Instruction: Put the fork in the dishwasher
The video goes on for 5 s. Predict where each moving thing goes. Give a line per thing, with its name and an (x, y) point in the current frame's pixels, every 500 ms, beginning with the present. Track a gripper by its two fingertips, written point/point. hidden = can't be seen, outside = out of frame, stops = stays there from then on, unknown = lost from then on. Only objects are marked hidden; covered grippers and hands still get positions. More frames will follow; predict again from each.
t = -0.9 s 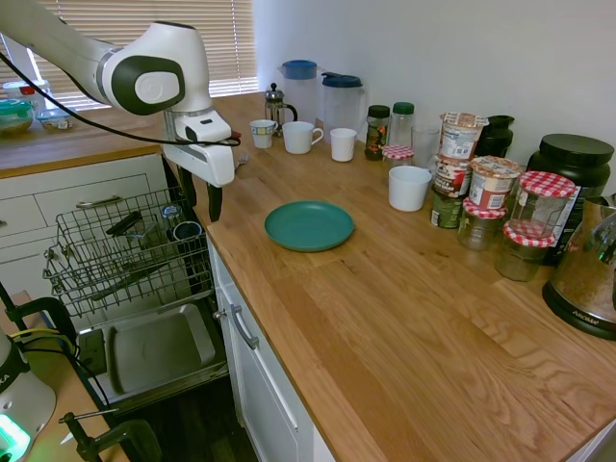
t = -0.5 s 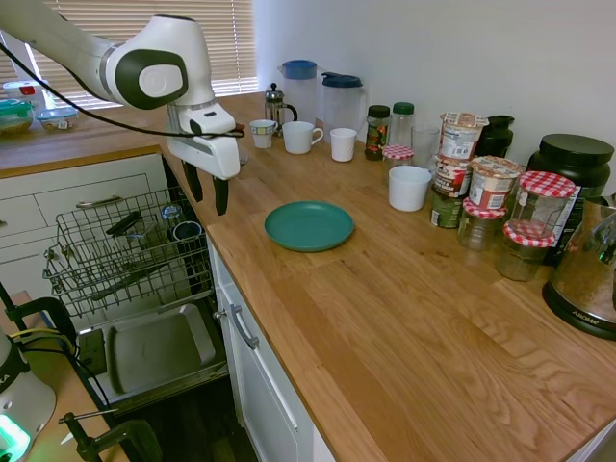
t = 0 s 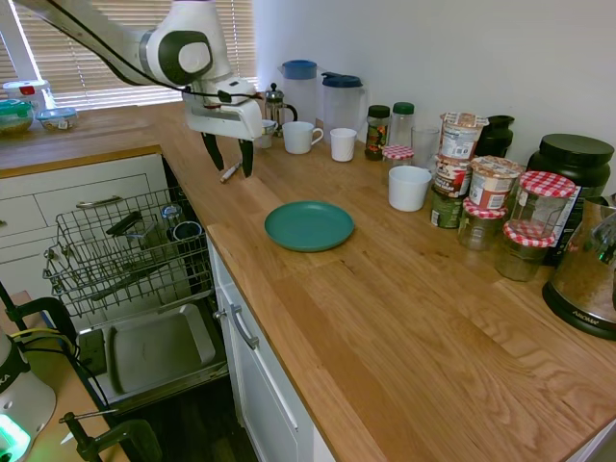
metal fork with light handle: (234, 168) (234, 168) (234, 168) (234, 168) (234, 168) (234, 168) (234, 168) (238, 169) (243, 154) (221, 138) (186, 154)
gripper: (247, 175)/(222, 169) (249, 162)/(224, 159) (248, 160)/(223, 158) (246, 166)/(221, 162) (249, 169)/(224, 166) (249, 169)/(228, 167) (244, 169)/(231, 167) (239, 169)/(237, 169) (249, 164)/(248, 164) (223, 137)/(222, 137) (184, 156)/(184, 155)

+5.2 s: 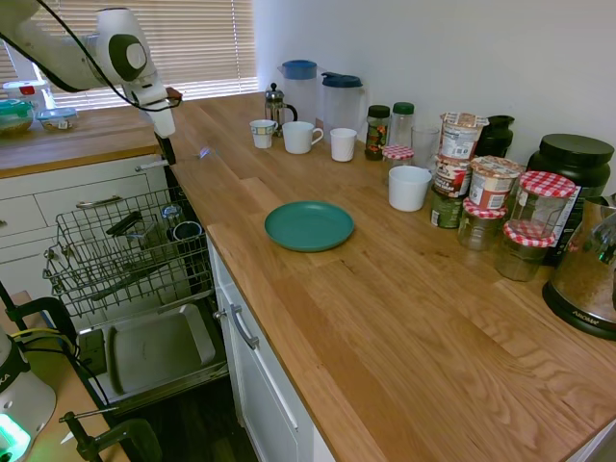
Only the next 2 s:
metal fork with light handle: (172, 161) (135, 180) (114, 221) (118, 256) (127, 263)
gripper: (176, 160)/(176, 159) (134, 178)/(134, 178) (110, 223)/(110, 223) (119, 254)/(119, 253) (129, 262)/(128, 261)

